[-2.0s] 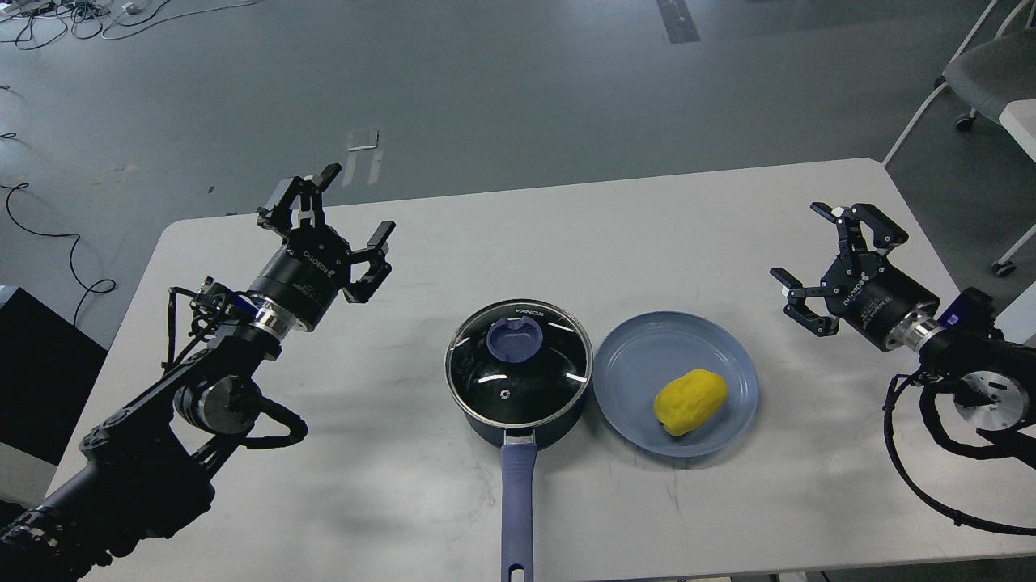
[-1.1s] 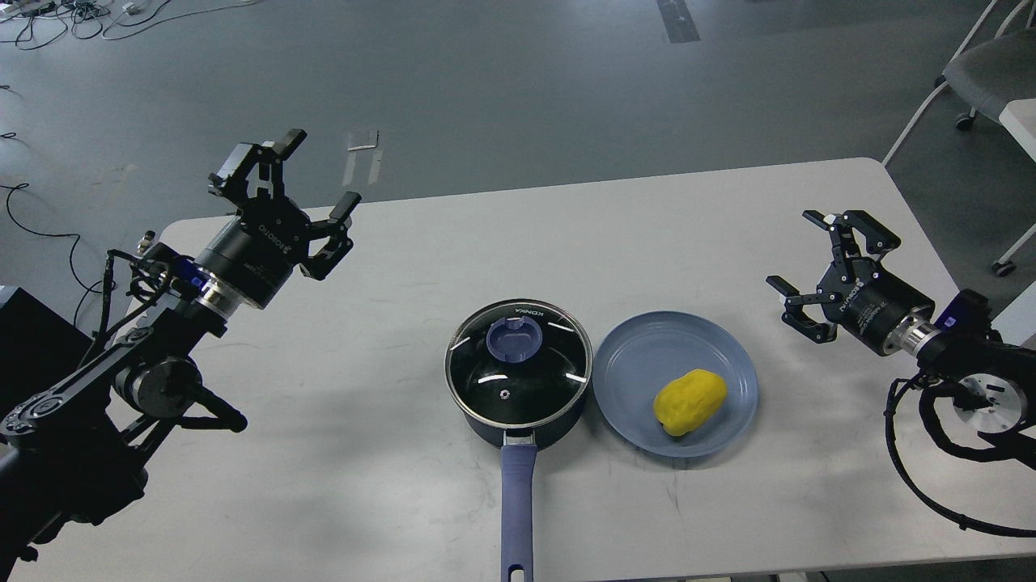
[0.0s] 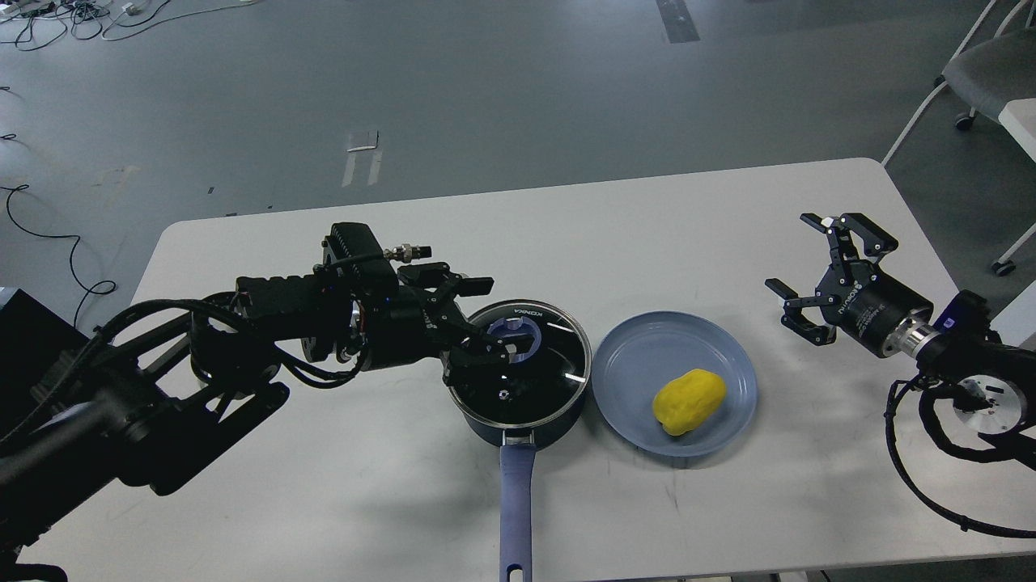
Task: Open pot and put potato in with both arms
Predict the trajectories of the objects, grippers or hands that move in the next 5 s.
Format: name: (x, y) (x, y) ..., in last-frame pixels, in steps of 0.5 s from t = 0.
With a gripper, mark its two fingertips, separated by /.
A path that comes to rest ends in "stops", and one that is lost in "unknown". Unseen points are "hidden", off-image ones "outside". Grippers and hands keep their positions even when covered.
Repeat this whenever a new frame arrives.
glass lid with blue knob: (518, 362) (518, 362) (518, 362) (518, 362) (475, 326) (407, 341) (354, 384) (330, 403) stops
robot's left gripper: (536, 341)/(500, 288) (543, 357)/(508, 304) (550, 361)/(518, 312) (550, 342)/(535, 320) (518, 310)/(504, 286) (391, 323)/(374, 303) (350, 358)/(330, 346) (352, 382)/(311, 358) (336, 282)/(293, 278) (270, 62)/(303, 130) (238, 6)/(294, 82)
robot's right gripper: (808, 215)/(773, 275) (807, 218)/(772, 277) (804, 219)/(769, 279) (804, 219)/(770, 278) (804, 217)/(769, 277) (804, 217)/(769, 277) (805, 218)/(770, 278) (807, 220)/(772, 280) (807, 179)/(785, 243) (691, 225)/(731, 236) (717, 373)/(737, 314)

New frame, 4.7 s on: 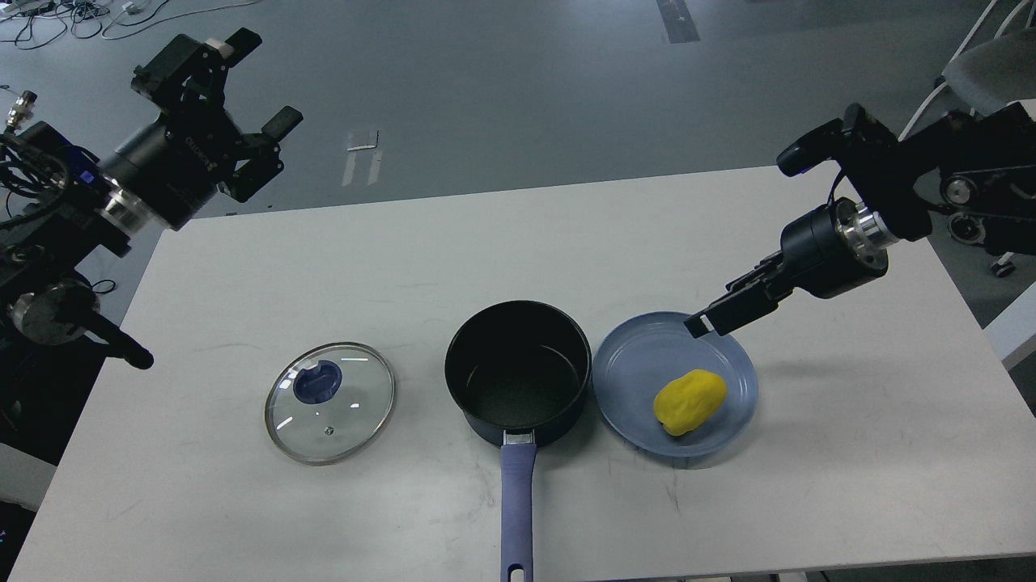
yellow potato: (690, 401) (690, 401) (690, 401) (690, 401) (690, 401) (681, 369) (624, 334) (565, 331) (556, 327) (544, 340) (546, 362)
robot's left gripper: (246, 25)/(291, 98) outside/(293, 76) outside/(292, 76) outside/(289, 74) outside/(288, 75) outside/(287, 76) outside/(288, 69) stops
robot's right gripper: (692, 321)/(732, 292) (699, 394)/(703, 328) (688, 434)/(674, 366) (689, 443)/(673, 376) (685, 436)/(672, 374) (678, 399)/(676, 387) (609, 326)/(609, 313) (538, 341)/(539, 328) (529, 336)/(532, 323) (521, 358)/(530, 331) (521, 372)/(540, 315)

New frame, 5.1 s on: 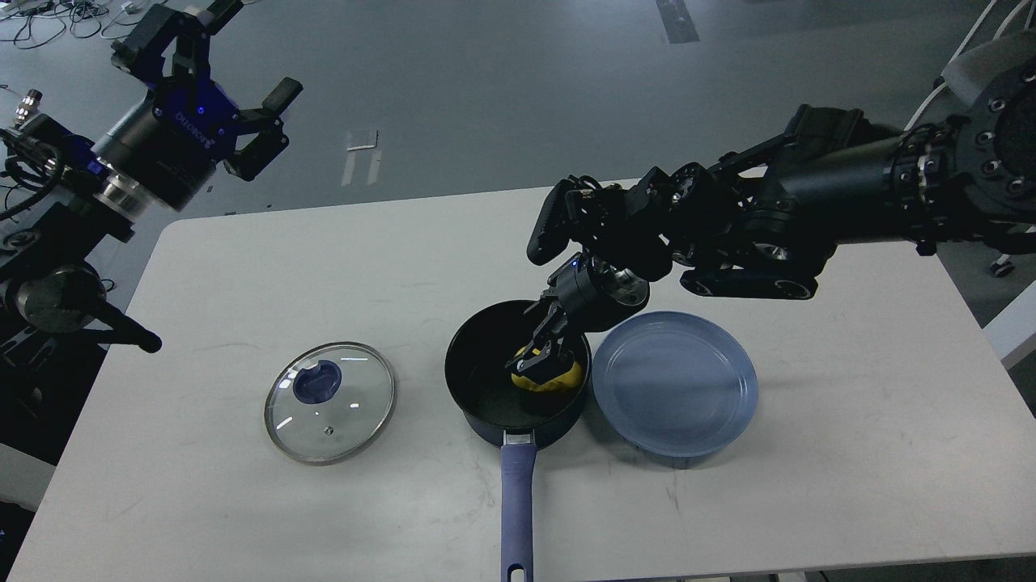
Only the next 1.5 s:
robot's left gripper: outside/(286, 66) outside/(287, 66) (246, 9)/(306, 85) (275, 63)/(330, 132)
robot's right gripper: (517, 370)/(537, 314) (490, 320)/(518, 267) (560, 101)/(602, 124) (778, 141)/(751, 205)

